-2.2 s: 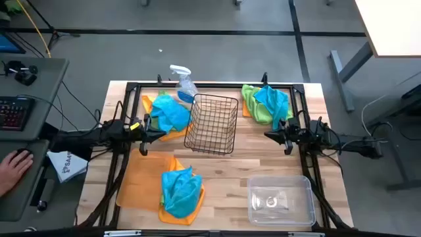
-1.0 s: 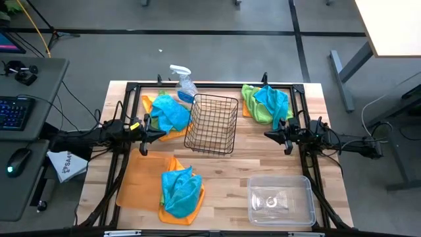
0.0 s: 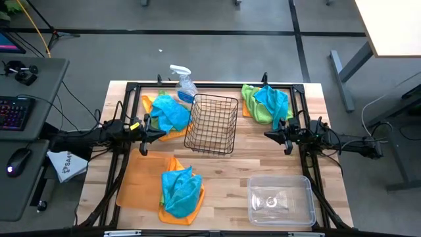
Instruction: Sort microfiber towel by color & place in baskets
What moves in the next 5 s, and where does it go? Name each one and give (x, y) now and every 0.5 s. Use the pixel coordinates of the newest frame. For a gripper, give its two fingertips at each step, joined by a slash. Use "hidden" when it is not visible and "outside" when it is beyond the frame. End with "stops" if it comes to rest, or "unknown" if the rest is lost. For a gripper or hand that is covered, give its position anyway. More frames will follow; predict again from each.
green microfiber towel: (261, 105) (261, 105) (261, 105) (261, 105) (261, 105) (264, 103) (273, 97) (279, 147) (274, 162) (282, 203) (292, 205)
blue microfiber towel: (274, 104) (274, 104) (274, 104) (274, 104) (274, 105) (272, 114) (269, 135) (268, 138) stops
orange microfiber towel: (255, 105) (255, 105) (255, 105) (255, 105) (255, 106) (252, 110) (247, 119) stops
robot's right gripper: (264, 134)/(264, 134) (264, 133)/(264, 133) (273, 102)/(273, 102) (258, 123)/(263, 119) (254, 123)/(259, 117) (254, 110)/(254, 110) (276, 88)/(276, 88) (290, 123)/(290, 123) (291, 167)/(291, 167) (294, 197)/(294, 197) (303, 182)/(303, 182)

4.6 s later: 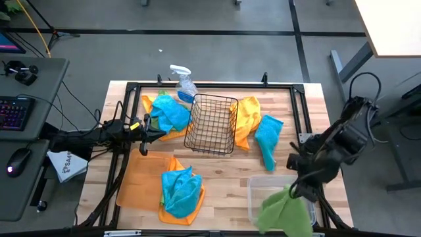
green microfiber towel: (285, 213) (294, 203) (278, 202) (270, 202) stops
robot's left gripper: (166, 133)/(166, 134) (166, 133)/(166, 134) (166, 133)/(166, 134) (166, 133)/(166, 134) (166, 133)/(166, 134) (166, 133)/(166, 134) (159, 124)/(159, 124) (159, 110)/(159, 110) (145, 125)/(150, 126) (150, 126)/(157, 127) (154, 127)/(160, 128)
robot's right gripper: (295, 196)/(295, 196) (300, 180)/(300, 180) (284, 197)/(284, 197) (276, 203)/(278, 199) (279, 207)/(285, 200) (266, 157)/(271, 154) (252, 126)/(257, 122) (252, 117)/(257, 113) stops

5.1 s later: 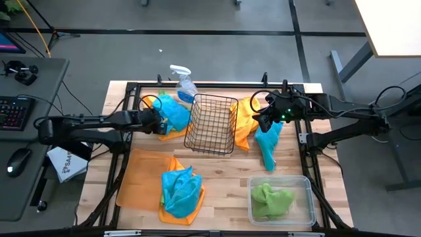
green microfiber towel: (161, 114) (162, 113) (160, 103) (179, 95) (197, 97) (215, 100) (215, 106) (211, 113) (208, 118) (215, 116) (217, 120)
blue microfiber towel: (171, 113) (173, 108) (179, 109) stops
robot's left gripper: (156, 128)/(158, 128) (156, 116)/(156, 116) (145, 89)/(145, 89) (180, 85)/(180, 85) (216, 86)/(216, 86) (225, 90)/(225, 90) (224, 88)/(224, 88) (207, 91)/(207, 91) (210, 96)/(210, 96) (210, 104)/(210, 104) (214, 101)/(214, 101)
robot's right gripper: (252, 117)/(258, 112) (252, 117)/(258, 112) (252, 117)/(257, 112) (250, 109)/(254, 103) (230, 112)/(232, 103) (216, 111)/(218, 99) (215, 108)/(218, 93) (221, 99)/(227, 83) (223, 118)/(221, 100) (222, 115)/(222, 98) (224, 127)/(219, 111)

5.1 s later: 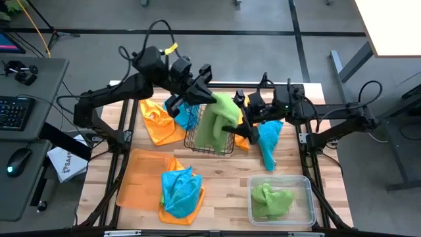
green microfiber towel: (217, 122) (218, 118) (226, 121) (252, 141) (272, 182) (273, 195) (271, 200) stops
robot's left gripper: (218, 101)/(218, 101) (230, 92)/(230, 93) (220, 92)/(214, 99) (196, 106)/(195, 112) (206, 113)/(205, 117) (202, 114)/(196, 118) (193, 118)/(185, 123) (194, 116)/(186, 122) (194, 115)/(186, 121) (195, 113)/(189, 119) (197, 126)/(196, 131)
robot's right gripper: (222, 128)/(217, 112) (220, 124)/(218, 114) (225, 117)/(225, 117) (259, 132)/(259, 132) (281, 190)/(281, 190) (276, 211)/(276, 211) (272, 208)/(272, 208) (266, 207)/(266, 207) (269, 211)/(277, 206) (266, 195)/(275, 189) (260, 148)/(271, 144)

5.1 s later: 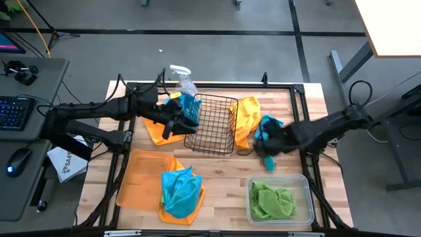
blue microfiber towel: (268, 138) (269, 138) (262, 136) (241, 131) (219, 126) (208, 123) (207, 132) stops
blue microfiber towel: (181, 111) (181, 111) (181, 111) (181, 111) (181, 111) (181, 111) (181, 111) (181, 111) (182, 111) (184, 110) (194, 110)
robot's left gripper: (197, 126)/(196, 132) (183, 128)/(178, 135) (183, 121)/(179, 129) (181, 118)/(178, 126) (182, 117)/(179, 125) (182, 118)/(179, 126) (173, 106)/(179, 111) (172, 104)/(179, 107) (175, 103)/(181, 106) (176, 105)/(176, 105) (171, 91)/(171, 91)
robot's right gripper: (260, 142)/(271, 137) (258, 146)/(267, 140) (264, 143)/(268, 140) (257, 107)/(257, 107) (221, 114)/(221, 114) (206, 120)/(211, 117) (212, 114)/(220, 108) (219, 119)/(227, 114) (219, 125)/(227, 120) (219, 131)/(227, 125) (219, 131)/(226, 124)

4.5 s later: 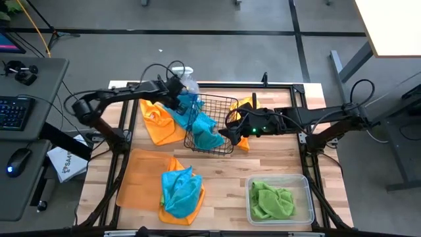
blue microfiber towel: (184, 110) (194, 110) (204, 110) (214, 109) (210, 126) (210, 129) stops
blue microfiber towel: (181, 192) (181, 192) (181, 192) (181, 192) (181, 192) (181, 192) (181, 192) (181, 192) (181, 190) (182, 189) (191, 158)
robot's left gripper: (176, 105)/(176, 105) (171, 91)/(171, 91) (191, 71)/(191, 71) (207, 86)/(207, 86) (207, 118)/(207, 118) (207, 128)/(208, 130) (200, 141)/(199, 152) (192, 177)/(189, 190) (194, 174)/(194, 186) (194, 181)/(194, 184) (197, 138)/(197, 138)
robot's right gripper: (219, 131)/(227, 125) (219, 131)/(226, 124) (224, 112)/(231, 104) (227, 112)/(234, 102) (227, 114)/(234, 104) (226, 114)/(233, 106) (226, 116)/(233, 107) (227, 118)/(234, 108) (228, 119)/(236, 109) (228, 119)/(236, 109) (229, 113)/(238, 105)

